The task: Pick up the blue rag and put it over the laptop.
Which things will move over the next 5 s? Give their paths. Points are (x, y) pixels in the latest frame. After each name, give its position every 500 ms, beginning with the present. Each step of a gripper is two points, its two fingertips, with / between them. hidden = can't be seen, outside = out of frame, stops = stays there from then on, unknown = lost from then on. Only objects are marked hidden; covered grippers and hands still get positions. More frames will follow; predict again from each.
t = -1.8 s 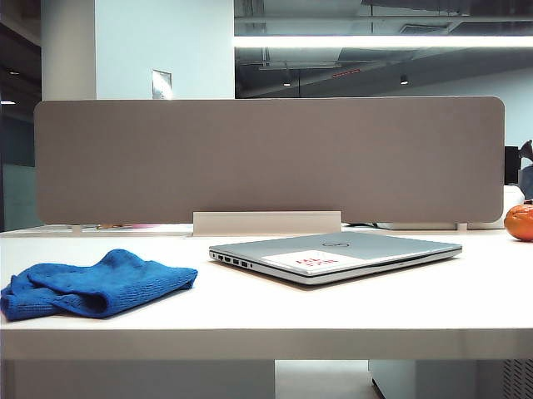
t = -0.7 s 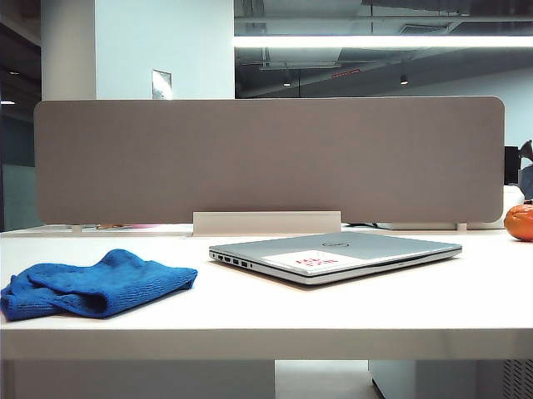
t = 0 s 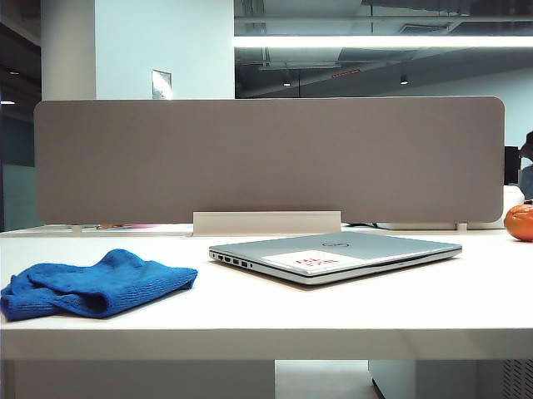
blue rag: (97, 286) (97, 286) (97, 286) (97, 286) (97, 286) (97, 286) (97, 286) (97, 286) (98, 285) (101, 283) (155, 228)
robot's left gripper: outside outside outside outside (6, 136)/(9, 135) (17, 211)/(49, 202) (23, 269)/(78, 258) (0, 275)/(73, 269) (17, 288)/(70, 285) (62, 288)/(65, 287) (145, 200)/(148, 199)

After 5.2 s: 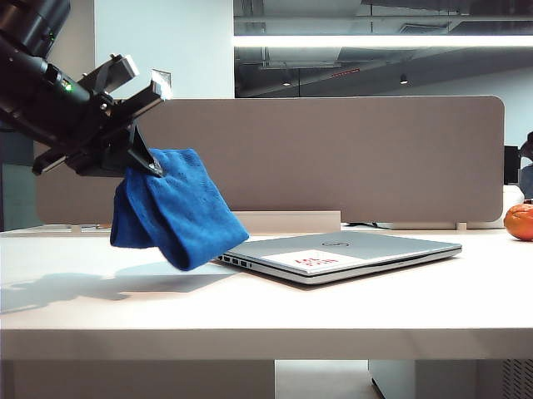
blue rag: (176, 208) (218, 148) (284, 167) (335, 205) (322, 233) (317, 242) stops
robot's left gripper: (159, 176)/(161, 174) (193, 116)/(195, 114) (283, 130)/(286, 129) (322, 174)/(324, 172) (282, 215)/(312, 206) (250, 211)/(299, 209) (249, 144)/(257, 144) (211, 159)/(213, 159) (172, 125)/(174, 125) (127, 128)/(128, 128) (68, 122)/(70, 122)

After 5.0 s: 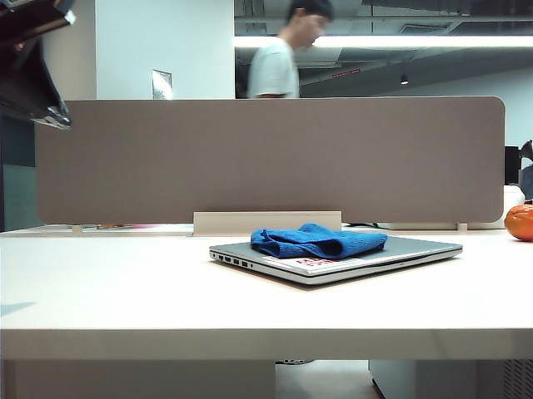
robot's left gripper: (66, 121)/(68, 121) (31, 113)/(33, 113) (25, 120)/(28, 119) (25, 120)/(28, 119) (33, 113)/(36, 112) outside outside outside outside outside outside

